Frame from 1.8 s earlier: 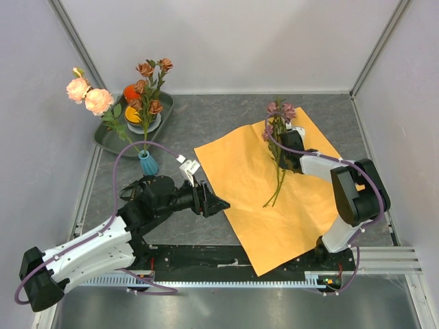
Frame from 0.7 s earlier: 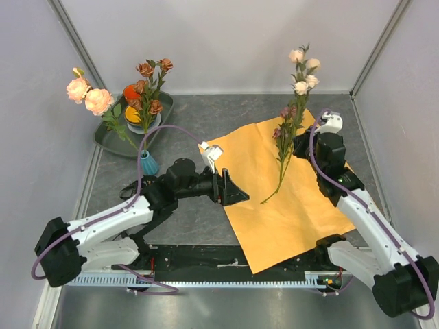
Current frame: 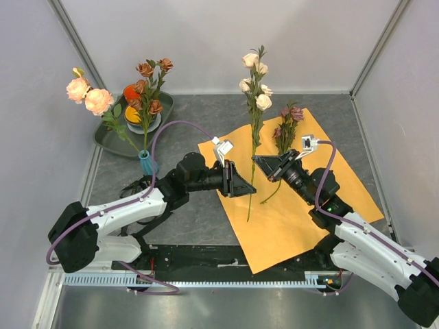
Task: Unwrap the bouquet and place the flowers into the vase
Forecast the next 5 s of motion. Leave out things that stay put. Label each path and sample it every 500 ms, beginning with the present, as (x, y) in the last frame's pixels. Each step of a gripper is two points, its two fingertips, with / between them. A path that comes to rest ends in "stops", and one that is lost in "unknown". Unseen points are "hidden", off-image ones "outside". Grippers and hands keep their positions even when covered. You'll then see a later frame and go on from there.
cream rose stem: (255, 114) (263, 117) (251, 126) (256, 136) (254, 136) (253, 135) (251, 131) (229, 111) (188, 103) (169, 104) (159, 110)
robot's left gripper: (253, 188)/(255, 190) (241, 194)/(241, 194) (225, 205)/(225, 205) (221, 209)/(221, 209) (219, 210)/(219, 210) (219, 210)/(219, 210) (200, 192)/(212, 201) (140, 170)/(156, 173) (133, 169)/(150, 167) (118, 173)/(133, 170) (116, 174)/(131, 170)
robot's right gripper: (254, 156)/(254, 156) (244, 165)/(253, 159) (243, 172)/(251, 163) (249, 156)/(253, 150) (247, 154)/(250, 151) (246, 151)/(247, 149) (244, 145)/(244, 145) (218, 121)/(218, 121) (175, 113)/(175, 113) (165, 112)/(165, 112) (157, 120)/(157, 120)

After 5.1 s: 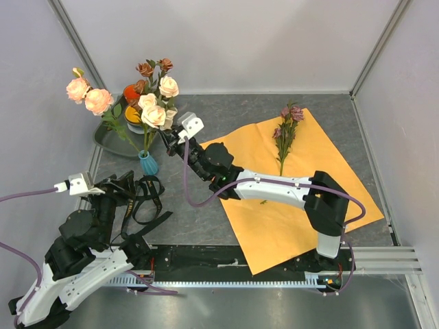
cream rose stem: (156, 112) (152, 121) (154, 127) (155, 132) (148, 133) (144, 136) (139, 142) (154, 144) (165, 145) (138, 149) (125, 151)
rust-brown rose stem: (150, 100) (150, 100) (150, 101) (153, 103) (156, 105) (157, 108) (156, 106) (157, 105) (158, 105) (159, 107) (160, 108)
robot's right gripper: (156, 122)/(156, 122) (151, 130)/(151, 130) (155, 136)/(155, 136) (154, 140)/(154, 140) (149, 141)/(149, 141) (144, 144)/(151, 139) (140, 150)/(156, 139) (144, 149)/(167, 134) (155, 154)/(178, 139) (143, 162)/(163, 145) (153, 173)/(171, 156)

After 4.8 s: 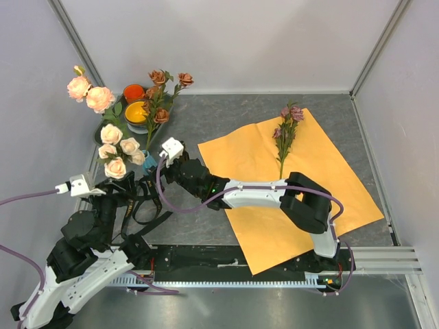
cream rose stem: (120, 151) (135, 151) (151, 151) stops
mauve rose stem: (285, 144) (285, 144) (285, 144) (283, 144) (280, 145) (273, 131) (265, 102) (259, 87) (255, 84) (239, 80) (234, 78)
robot's left gripper: (115, 175)/(131, 171) (115, 179)/(131, 176) (119, 186)/(132, 185) (123, 189)/(137, 187) (129, 191)/(142, 190) (147, 195)/(159, 201) (162, 196)/(168, 209) (208, 158)/(212, 175) (234, 159)/(235, 168) (231, 154)/(231, 154) (217, 145)/(217, 145)
robot's right gripper: (147, 168)/(166, 152) (174, 162)/(196, 148) (261, 126)/(282, 131) (282, 143)/(294, 146) (282, 146)/(287, 147) (266, 134)/(266, 134) (259, 128)/(259, 128) (242, 108)/(242, 108) (239, 115)/(239, 115) (229, 116)/(231, 106) (218, 112)/(234, 102)

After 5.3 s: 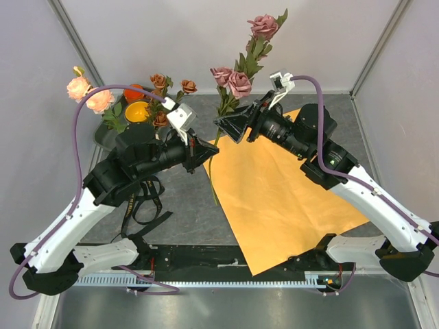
mauve rose stem: (241, 84) (243, 87) (253, 85) (250, 87) (225, 95) (194, 107) (180, 105) (172, 103) (168, 105) (165, 107) (162, 109)
robot's left gripper: (218, 148)/(218, 148) (217, 150)/(217, 150) (211, 149)/(219, 159) (165, 178)/(174, 191) (147, 191)/(156, 199) (140, 190)/(148, 194) (133, 187)/(142, 189) stops
robot's right gripper: (216, 118)/(228, 110) (219, 114)/(227, 110) (224, 110)/(224, 110) (230, 114)/(230, 114) (202, 112)/(202, 112) (174, 125)/(174, 125) (162, 121)/(162, 121) (154, 116)/(154, 116) (149, 114)/(149, 114) (147, 115)/(147, 115) (146, 121)/(146, 121)

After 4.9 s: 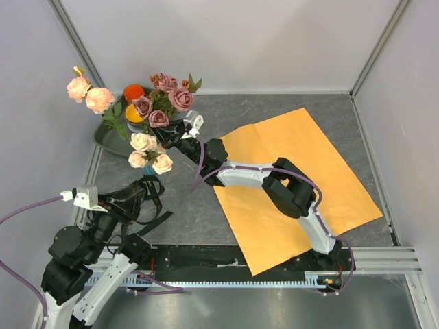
cream rose stem: (150, 153) (147, 154) (145, 155) (143, 156) (144, 157) (146, 154) (138, 152) (139, 153) (140, 155) stops
mauve rose stem: (162, 108) (160, 112) (159, 115) (157, 123) (157, 124) (154, 127) (155, 128) (160, 131) (170, 134) (176, 136) (180, 136)
robot's right gripper: (146, 120)/(146, 120) (145, 124)/(145, 124) (146, 129)/(146, 129) (147, 139)/(147, 139) (148, 140)/(148, 140) (145, 141)/(145, 141) (144, 142)/(145, 142) (142, 145)/(149, 136) (143, 151)/(156, 136) (146, 157)/(161, 139) (151, 162)/(166, 145)

